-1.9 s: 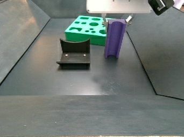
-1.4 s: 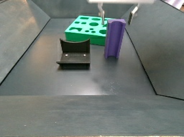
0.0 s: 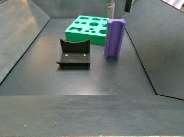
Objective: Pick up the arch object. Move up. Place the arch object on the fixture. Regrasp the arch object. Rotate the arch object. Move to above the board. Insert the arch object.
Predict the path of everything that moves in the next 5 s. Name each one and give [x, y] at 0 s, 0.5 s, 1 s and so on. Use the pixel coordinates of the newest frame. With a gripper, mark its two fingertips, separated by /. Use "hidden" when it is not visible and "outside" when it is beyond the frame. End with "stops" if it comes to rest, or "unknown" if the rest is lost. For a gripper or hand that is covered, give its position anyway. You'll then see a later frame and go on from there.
purple arch block: [114, 39] [114, 39] [114, 39] [114, 39] [114, 39] [114, 39] [114, 39] [114, 39] [114, 39] [115, 37] [116, 30]
gripper: [126, 12]/[111, 17] [122, 11]/[115, 18] [118, 11]/[120, 19] [114, 11]/[124, 19] [111, 11]/[128, 19] [108, 12]/[131, 18] [107, 13]/[132, 16] [106, 15]/[131, 15] [106, 25]/[129, 25] [110, 33]/[123, 33] [111, 24]/[122, 25]

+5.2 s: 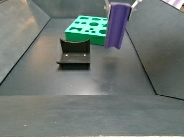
purple arch block: [117, 25] [118, 14] [120, 6] [118, 2] hidden hidden hidden hidden [97, 2] [93, 2] [89, 3]
gripper: [112, 19]/[123, 20] [114, 4]/[126, 5] outside outside outside outside outside outside outside outside outside

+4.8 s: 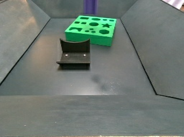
purple arch block: [91, 2] [87, 4] [82, 9] [79, 11] [76, 11] [74, 12] [73, 12] [75, 12] [76, 13] [78, 15] [80, 16]
green board with shaped holes: [91, 30] [91, 30] [91, 30] [91, 30] [91, 30] [91, 30] [91, 30] [91, 30] [92, 30] [94, 30] [96, 30]
gripper: outside outside [77, 1]/[85, 3] [74, 3]/[82, 6] [72, 3]/[79, 6] [68, 4]/[76, 7] [68, 4]/[76, 7] [70, 4]/[78, 6] [71, 4]/[79, 6] [75, 5]/[82, 7] [76, 7]/[84, 8]

